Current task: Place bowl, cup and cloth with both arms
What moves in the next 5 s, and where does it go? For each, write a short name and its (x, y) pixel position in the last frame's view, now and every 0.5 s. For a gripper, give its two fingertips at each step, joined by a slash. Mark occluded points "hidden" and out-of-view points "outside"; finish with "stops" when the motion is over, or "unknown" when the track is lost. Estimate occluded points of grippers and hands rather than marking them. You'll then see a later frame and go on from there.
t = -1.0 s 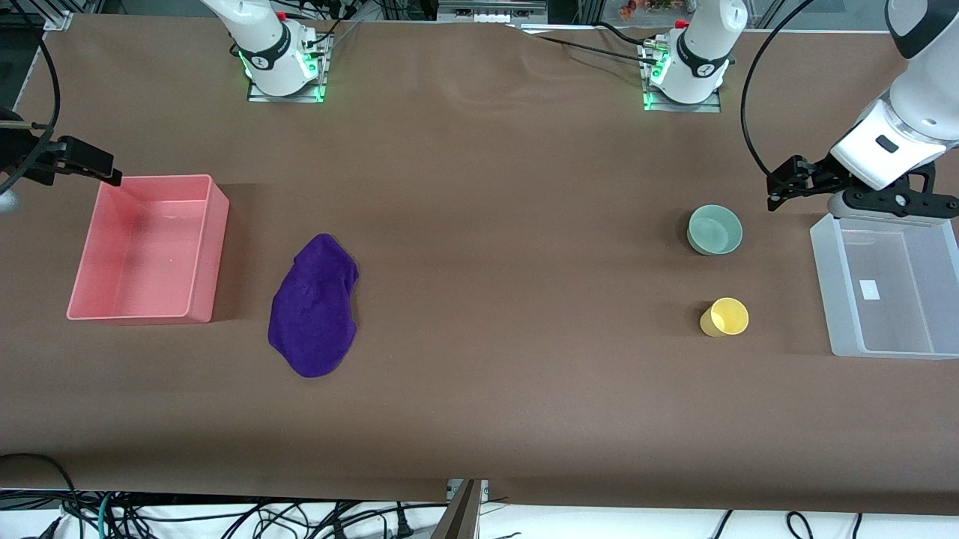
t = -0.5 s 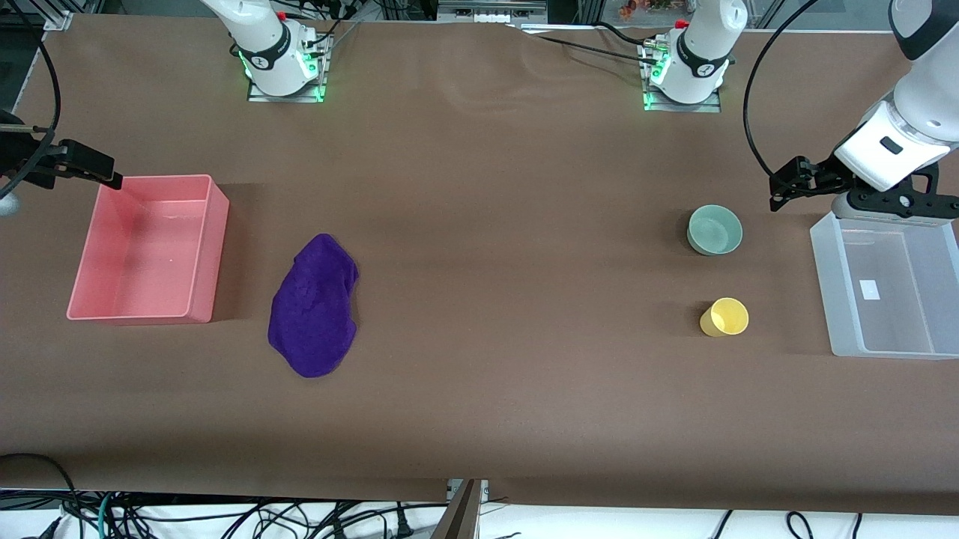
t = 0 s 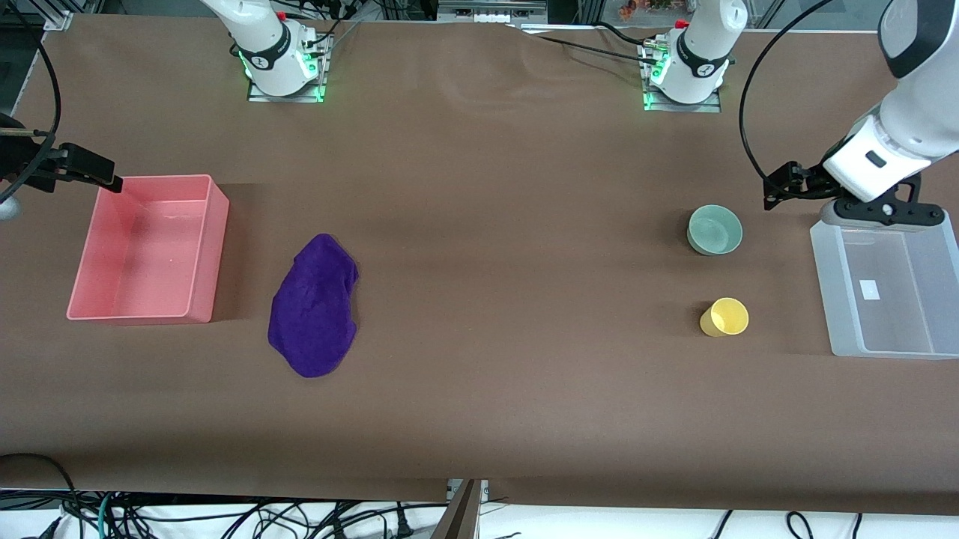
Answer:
purple cloth: (313, 305) (313, 305) (313, 305) (313, 305) (313, 305) (312, 305) (305, 306) (281, 304) (221, 280) (162, 256) (153, 252)
green bowl: (715, 231) (715, 231) (715, 231) (715, 231) (715, 231) (717, 231) (749, 232) (811, 233) (838, 252) (864, 272) (875, 280)
robot's left gripper: (767, 205)/(823, 209) (771, 202)/(820, 214) (737, 212)/(774, 236) (734, 232)/(762, 262) (726, 237)/(746, 262) (728, 248)/(730, 251) (752, 255)/(753, 256) (846, 258)/(847, 259) (912, 278)/(913, 279) (889, 291)/(900, 303) (893, 272)/(928, 308)
robot's right gripper: (56, 186)/(117, 186) (54, 187)/(116, 187) (79, 217)/(138, 216) (208, 292)/(256, 285) (257, 294)/(297, 288) (275, 285)/(310, 280) (291, 286)/(297, 285) (250, 279)/(252, 278) (130, 226)/(132, 225) (86, 217)/(88, 217) (118, 225)/(129, 221)

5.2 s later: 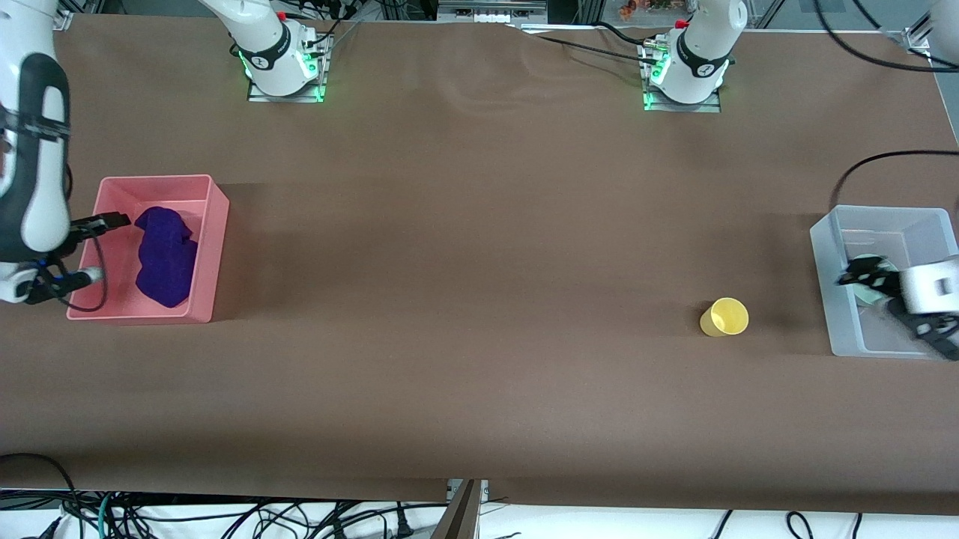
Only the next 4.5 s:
yellow cup: (725, 317) (725, 317) (727, 315) (781, 297) (878, 267) (889, 269) (878, 279) stops
robot's left gripper: (839, 281)/(879, 312) (738, 312)/(773, 327) (737, 317)/(743, 320) (782, 299)/(784, 300) (915, 268)/(917, 269) (900, 281)/(903, 284) (898, 269)/(927, 293) (807, 236)/(858, 257) (766, 229)/(823, 238) (788, 200)/(845, 205)
robot's right gripper: (104, 228)/(126, 220) (59, 221)/(110, 201) outside/(51, 191) (23, 186)/(92, 177) (47, 172)/(115, 165) (53, 173)/(121, 166) (51, 175)/(118, 171) (55, 177)/(122, 173) stops

